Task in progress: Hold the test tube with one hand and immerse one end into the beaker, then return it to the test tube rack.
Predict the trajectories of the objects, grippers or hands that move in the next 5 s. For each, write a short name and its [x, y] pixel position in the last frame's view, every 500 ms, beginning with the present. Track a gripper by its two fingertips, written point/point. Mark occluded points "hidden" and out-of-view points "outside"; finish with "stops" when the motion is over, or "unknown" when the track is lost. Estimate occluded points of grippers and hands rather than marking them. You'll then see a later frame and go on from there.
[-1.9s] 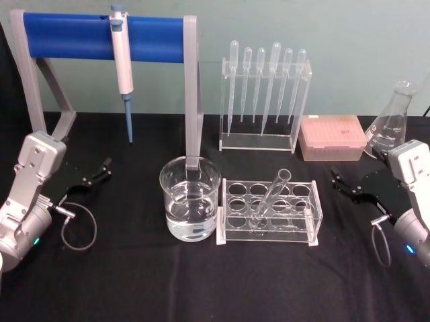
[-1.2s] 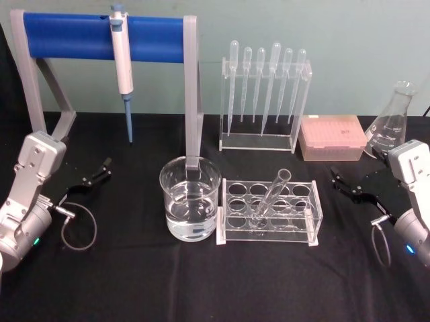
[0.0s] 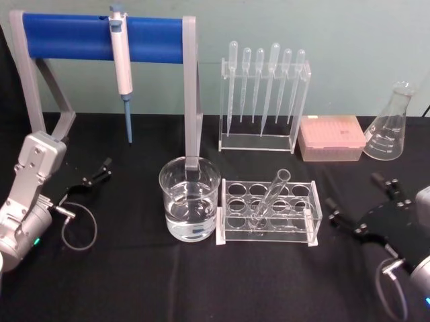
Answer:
glass test tube: [269, 199] [269, 199] [269, 199] [269, 199] [270, 198] [273, 191] [271, 175] [274, 152] [275, 150] stops
robot's right gripper: [327, 206]/[368, 180] [258, 212]/[297, 182] [249, 202]/[289, 175] [249, 191]/[281, 170] [258, 186]/[272, 177] [263, 175]/[273, 169] [259, 159]/[268, 152] [261, 135]/[270, 127] [264, 130]/[273, 124] stops

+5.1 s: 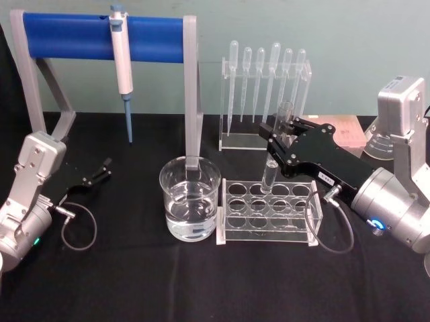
glass test tube: [276, 148] [276, 148] [276, 148] [276, 148] [278, 148] [252, 129] [222, 132] [202, 155] [191, 171] stops
robot's right gripper: [263, 131]/[272, 124] [263, 131]/[272, 124] [263, 131]/[272, 124] [263, 131]/[272, 124] [263, 131]/[272, 124] [245, 111]/[254, 104] [188, 107]/[197, 99] [177, 148]/[185, 141] [177, 157]/[184, 150] stops

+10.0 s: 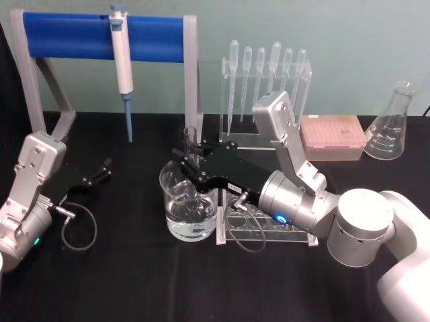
glass test tube: [191, 170] [191, 170] [191, 170] [191, 170] [191, 170] [191, 170] [191, 170] [191, 170] [191, 170] [193, 161] [196, 138]
robot's right gripper: [177, 156]/[184, 149] [177, 156]/[184, 149] [177, 156]/[184, 149] [177, 156]/[184, 149] [177, 156]/[184, 149] [177, 156]/[184, 149] [177, 156]/[184, 149] [177, 156]/[184, 149] [177, 156]/[184, 149] [177, 156]/[184, 149] [176, 127]/[184, 119]

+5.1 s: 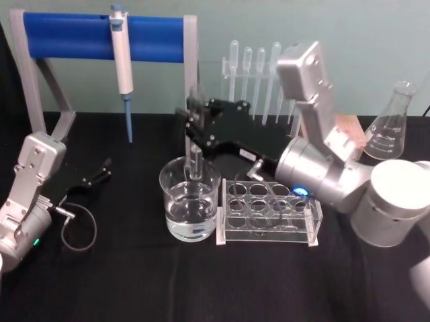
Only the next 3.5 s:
glass test tube: [196, 134] [262, 126] [271, 156] [265, 169] [260, 180] [257, 184] [253, 187] [251, 189]
robot's right gripper: [182, 114]/[190, 106] [249, 110]/[258, 102] [259, 138]/[268, 132] [252, 152]/[260, 146] [248, 168]/[256, 161] [242, 183]/[256, 170] [283, 210]/[318, 186] [348, 186]/[393, 174]

